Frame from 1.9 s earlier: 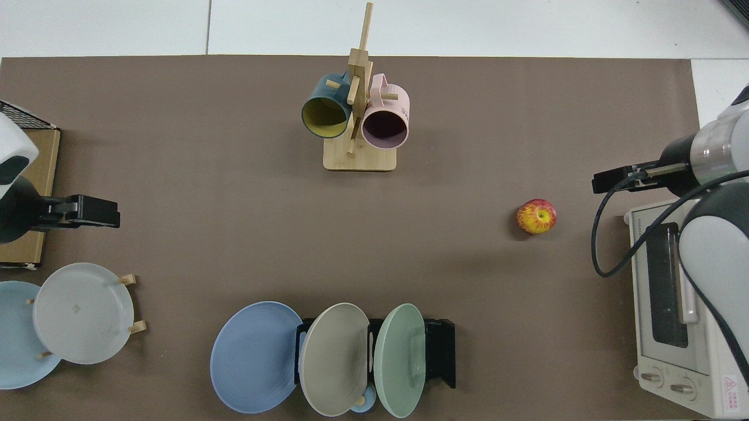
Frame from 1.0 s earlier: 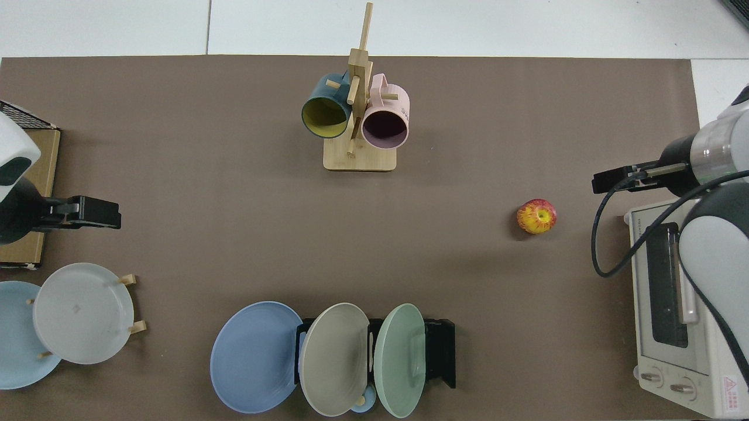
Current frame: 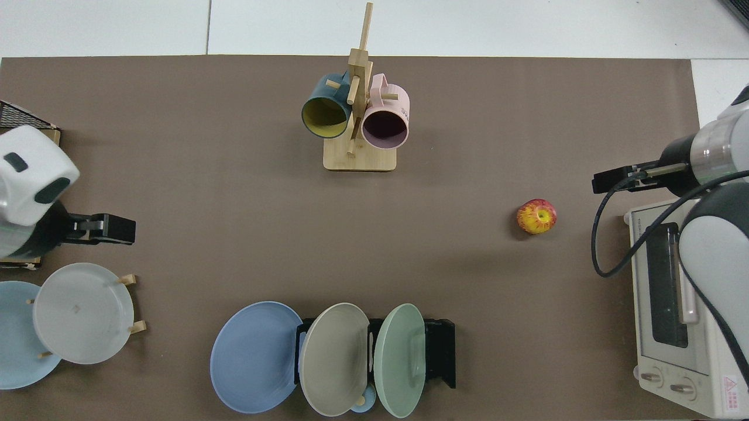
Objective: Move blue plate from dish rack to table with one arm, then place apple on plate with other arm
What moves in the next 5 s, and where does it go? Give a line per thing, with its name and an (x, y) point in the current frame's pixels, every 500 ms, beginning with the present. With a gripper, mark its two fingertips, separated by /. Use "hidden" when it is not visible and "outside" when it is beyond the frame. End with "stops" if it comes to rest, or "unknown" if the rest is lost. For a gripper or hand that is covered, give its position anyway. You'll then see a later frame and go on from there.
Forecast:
blue plate: (258, 357) (258, 357) (258, 357) (258, 357) (258, 357) (258, 357) (258, 356) (258, 354) (257, 348) (249, 337) (208, 288)
red-yellow apple: (536, 216) (536, 216) (536, 216) (536, 216) (536, 216) (536, 216) (536, 216) (536, 216) (536, 216) (538, 216) (562, 206)
robot's left gripper: (132, 242)/(64, 244) (211, 321)/(144, 333) (228, 349)/(170, 366) (243, 346)/(190, 362) (249, 344)/(197, 358) (238, 341)/(192, 354) (234, 341)/(198, 351) (221, 343)/(211, 346) (220, 348)/(212, 350) (212, 364)/(208, 365) (140, 305)/(136, 306)
robot's right gripper: (652, 181)/(597, 187) (652, 181)/(597, 187) (653, 181)/(598, 187) (643, 177)/(588, 185) (628, 180)/(573, 187) (622, 180)/(568, 187) (581, 172)/(533, 177) (556, 191)/(514, 194) (548, 207)/(509, 210) (544, 214)/(514, 216) (574, 195)/(539, 197)

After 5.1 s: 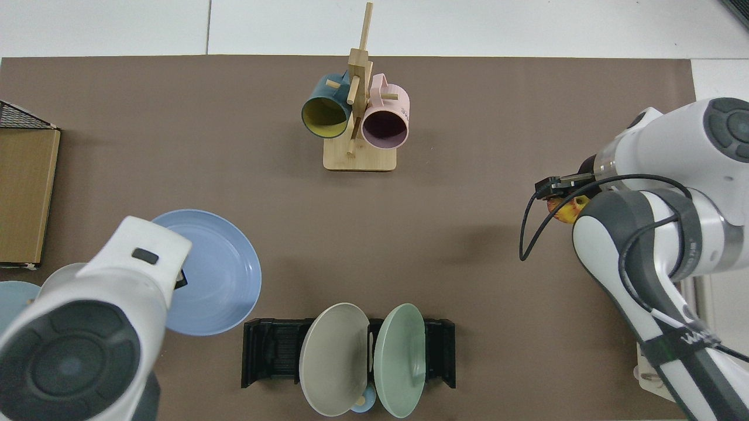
blue plate: (198, 272) (253, 200) (282, 195) (330, 228) (351, 248) (353, 253) stops
red-yellow apple: (570, 203) (590, 203) (590, 203) (591, 204) (591, 205) (591, 205) (591, 205) (588, 205) (568, 209) (457, 244) hidden
robot's left gripper: (137, 291)/(132, 293) (206, 212)/(203, 214) (289, 227)/(286, 228) (307, 249)/(304, 250) (311, 260)/(309, 260) (320, 257)/(300, 263) (289, 240)/(243, 251) (192, 234)/(134, 242) (106, 242)/(43, 246) stops
robot's right gripper: (578, 194)/(543, 196) (596, 193)/(558, 196) (597, 194)/(559, 197) (597, 194)/(560, 197) (597, 194)/(560, 197) (597, 194)/(560, 197) (597, 194)/(560, 197) (594, 195)/(557, 198) (551, 204)/(514, 206) (444, 244)/(407, 241) (375, 268)/(343, 264)

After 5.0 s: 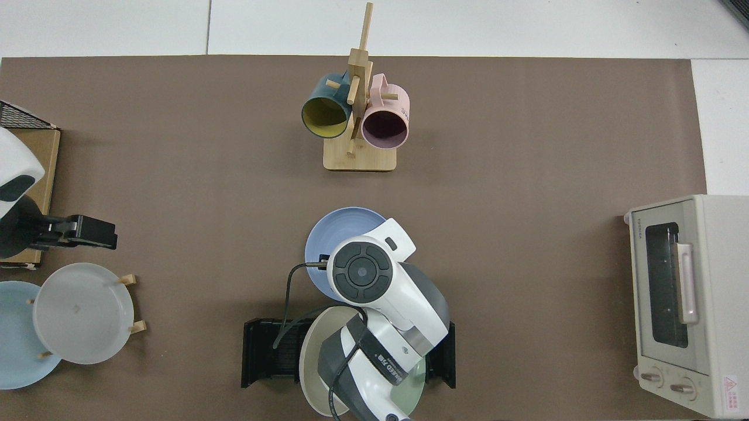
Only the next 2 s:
robot's right gripper: (374, 268)/(342, 264) (381, 269)/(344, 263) (420, 225)/(372, 218) (568, 166)/(520, 173) (652, 178)/(598, 190)

